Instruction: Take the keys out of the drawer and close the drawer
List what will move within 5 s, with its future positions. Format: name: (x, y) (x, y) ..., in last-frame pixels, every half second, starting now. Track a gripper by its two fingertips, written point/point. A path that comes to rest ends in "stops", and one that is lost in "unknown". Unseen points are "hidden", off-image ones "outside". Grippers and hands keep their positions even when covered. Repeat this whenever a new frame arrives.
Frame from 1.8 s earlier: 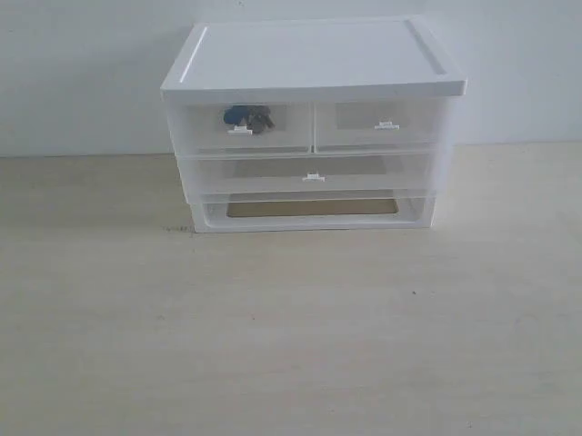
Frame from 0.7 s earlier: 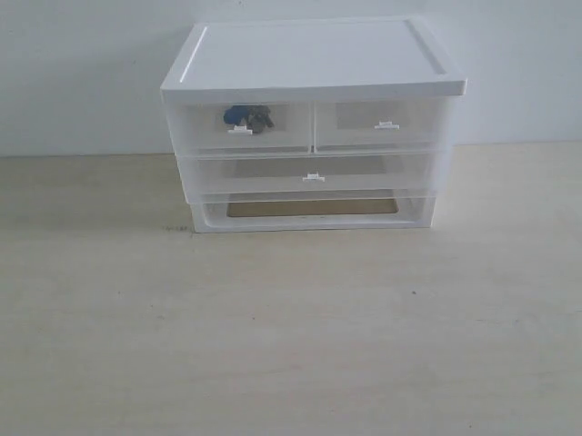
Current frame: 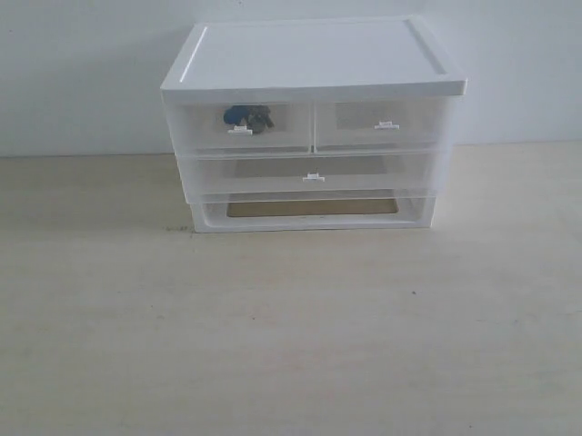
robot's left gripper: outside (115, 114)/(117, 116) (220, 115)/(222, 117) (223, 120)/(225, 122) (234, 128)/(250, 172) (240, 113)/(251, 147) (244, 129)/(246, 138) (251, 132)/(252, 136) (236, 141)/(237, 145) (238, 145)/(242, 163) (243, 136)/(249, 168)
robot's right gripper: outside (469, 92)/(470, 92) (422, 121)/(422, 121) (416, 112)/(416, 112) (415, 113)/(415, 113) (415, 115)/(415, 115) stops

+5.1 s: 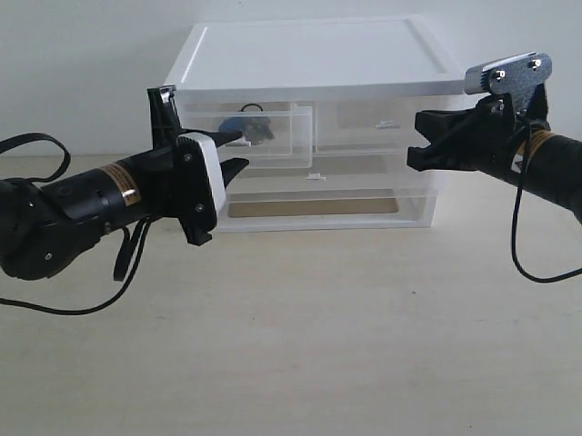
keys with blue fob: (247, 127) (249, 126) (250, 127) (250, 130) (250, 130) (250, 130) (250, 130) (250, 130) (251, 131) (250, 133) (245, 148)
small clear plastic drawer: (244, 129) (245, 128) (246, 129) (246, 132) (246, 132) (246, 132) (246, 132) (246, 132) (247, 133) (247, 134) (239, 151)
robot's left gripper: (241, 136)/(246, 162) (243, 139)/(247, 161) (245, 141)/(246, 145) (255, 155)/(255, 159) (213, 66)/(234, 99) (178, 65)/(207, 89) (241, 126)/(247, 148) (249, 109)/(257, 150) (245, 126)/(251, 162) (247, 127)/(250, 151) (233, 140)/(233, 147)

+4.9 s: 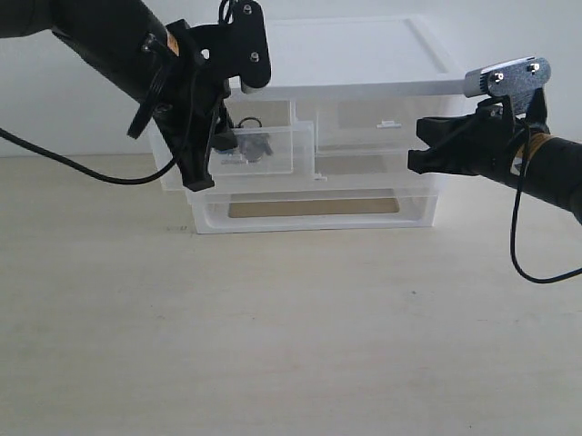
keys with blue fob: (244, 144) (248, 158) (245, 162) (244, 163) (244, 164) (244, 164) (245, 166) (246, 167) (246, 167) (243, 168) (233, 170)
small clear plastic drawer: (238, 147) (242, 160) (237, 165) (237, 168) stops
robot's left gripper: (233, 137)/(234, 144) (240, 157)/(241, 163) (234, 159)/(234, 171) (239, 109)/(246, 158) (269, 92)/(301, 115) (246, 127)/(278, 148) (250, 153)/(281, 174) (258, 158)/(262, 161) (243, 104)/(246, 106) (238, 140)/(282, 169) (248, 155)/(286, 177)

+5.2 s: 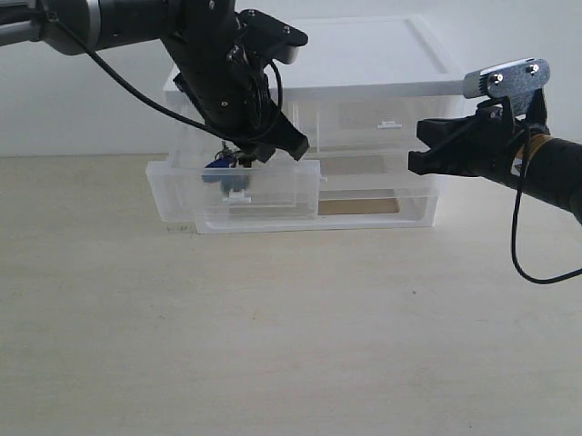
keys with blue fob: (229, 171) (224, 172) (219, 174) (217, 176) (224, 182) (226, 183) (225, 183) (226, 175) (231, 159) (246, 124) (264, 88)
robot's left gripper: (261, 157)/(274, 165) (246, 120)/(250, 122) (237, 130)/(264, 148) (224, 157)/(252, 177) (276, 144)/(278, 146) (241, 138)/(266, 159) (224, 155)/(251, 181) (246, 156)/(251, 160) (252, 148)/(256, 152) (258, 100)/(262, 104) (286, 59)/(292, 64)

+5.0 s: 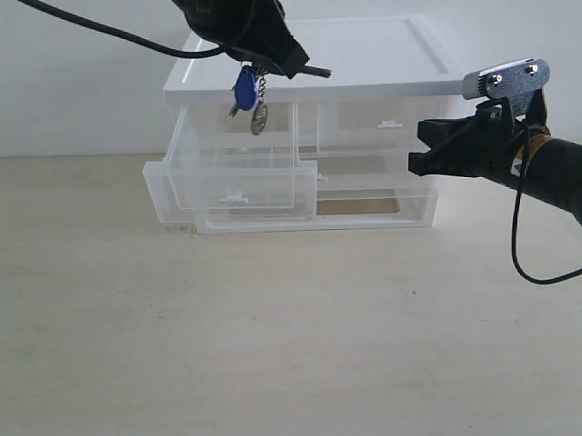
keys with blue fob: (264, 88) (316, 136) (378, 231) (368, 283) (340, 282) (340, 298) stops
small clear plastic drawer: (235, 173) (235, 173) (235, 173) (235, 173) (244, 164) (244, 163) (239, 164) (236, 165) (239, 158) (245, 140) (246, 126)
robot's left gripper: (286, 59)/(292, 64) (343, 117)/(348, 123) (398, 212)/(404, 220) (388, 278)/(393, 286) (344, 274)/(347, 280) (327, 245)/(360, 298) (358, 267)/(384, 307) (267, 238)/(270, 241) (254, 187)/(257, 189) (278, 151)/(281, 153) (247, 130)/(250, 132)

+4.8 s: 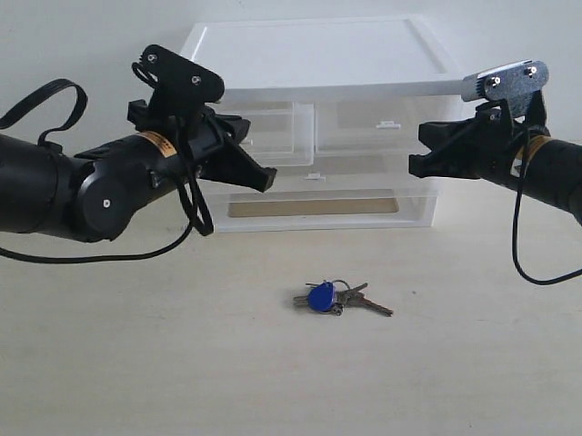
robot's left gripper: (248, 130)/(251, 131) (258, 125)/(261, 127) (229, 156)/(232, 157) (48, 91)/(53, 93) outside outside outside outside outside outside outside
robot's right gripper: (422, 130)/(422, 130) (422, 131)/(422, 131) (422, 131)/(422, 131) (437, 118)/(437, 118) outside outside stops

